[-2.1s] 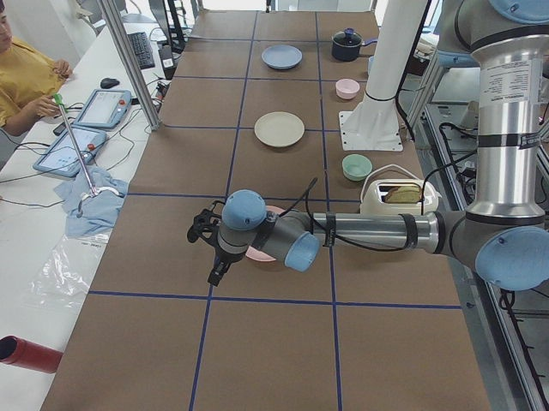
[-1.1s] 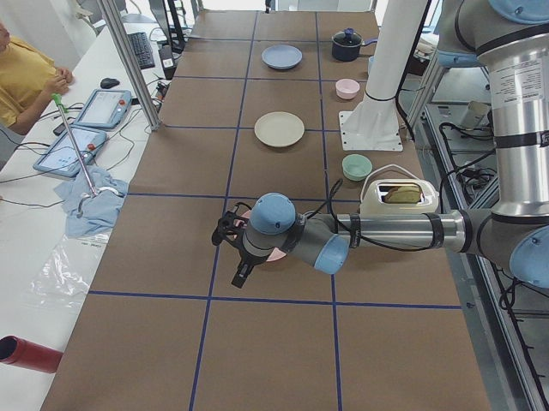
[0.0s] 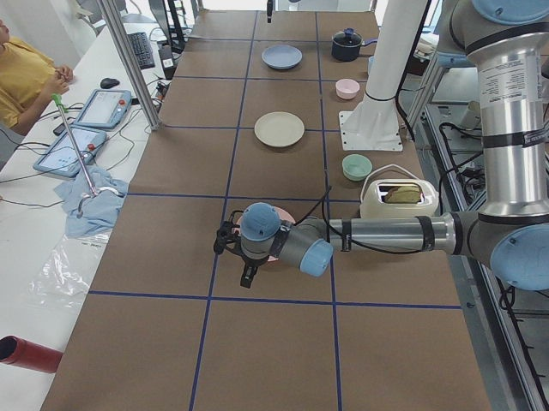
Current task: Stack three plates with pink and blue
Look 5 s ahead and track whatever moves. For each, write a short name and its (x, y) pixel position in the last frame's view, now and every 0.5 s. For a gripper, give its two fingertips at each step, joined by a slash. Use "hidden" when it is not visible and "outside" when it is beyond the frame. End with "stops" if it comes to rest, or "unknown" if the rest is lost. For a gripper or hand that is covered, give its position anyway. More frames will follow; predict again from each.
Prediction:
pink plate: (267, 233) (267, 233) (267, 232) (267, 231) (268, 230) (266, 209) (263, 183) (270, 154) (282, 123) stops
left gripper: (247, 288)/(243, 284) (248, 280)/(245, 276) (250, 277)/(248, 272) (253, 274)/(251, 270) (256, 271)/(254, 267) (254, 248)/(252, 244) (250, 220)/(248, 217) (256, 187)/(255, 184) (269, 150)/(267, 147) (268, 147)/(266, 144) (265, 147)/(263, 144)

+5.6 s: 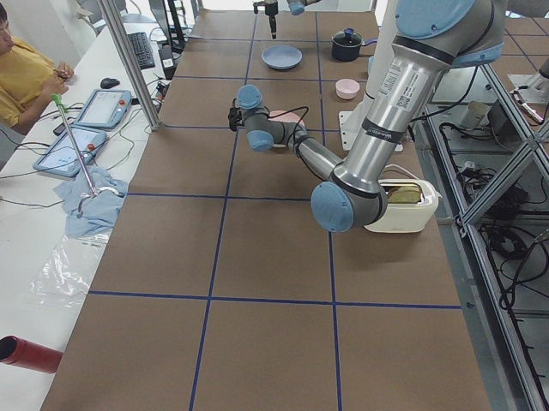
blue plate: (281, 57) (281, 57) (281, 57) (280, 57) (279, 58) (276, 68) (273, 79) (271, 91) (274, 103) (277, 116) (280, 125)
left gripper: (262, 148)/(260, 145) (262, 147)/(259, 144) (262, 146)/(259, 143) (262, 146)/(260, 143) (262, 146)/(260, 143) (259, 147)/(257, 144) (256, 148)/(252, 144) (253, 148)/(249, 145) (251, 150)/(248, 146) (250, 151)/(246, 147) (248, 156)/(244, 152)
right gripper: (274, 39)/(275, 38) (275, 44)/(277, 43) (276, 47)/(278, 46) (275, 48)/(277, 47) (275, 49)/(276, 48) (273, 57)/(275, 57) (272, 68)/(274, 67) (272, 79)/(274, 78) (275, 90)/(277, 89) (278, 100)/(280, 100) (279, 105)/(280, 104)

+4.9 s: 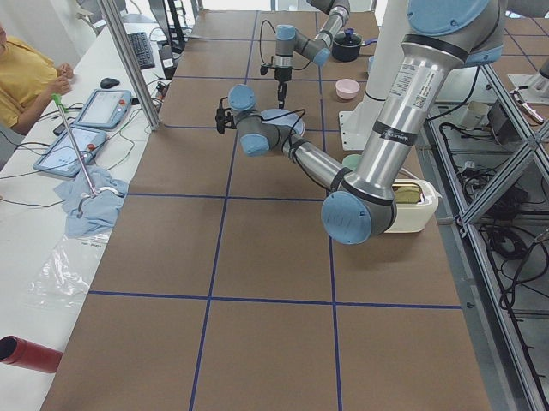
left gripper: (249, 152)/(245, 148) (244, 170)/(241, 167) (239, 189)/(236, 187) (221, 227)/(217, 223) (203, 264)/(198, 260) (200, 276)/(195, 273) (203, 282)/(198, 278) (208, 286)/(204, 282) (211, 288)/(207, 285) stops
right gripper: (280, 109)/(282, 108) (272, 93)/(274, 92) (264, 76)/(267, 76) (265, 48)/(268, 48) (267, 20)/(269, 20) (270, 13)/(272, 13) stops

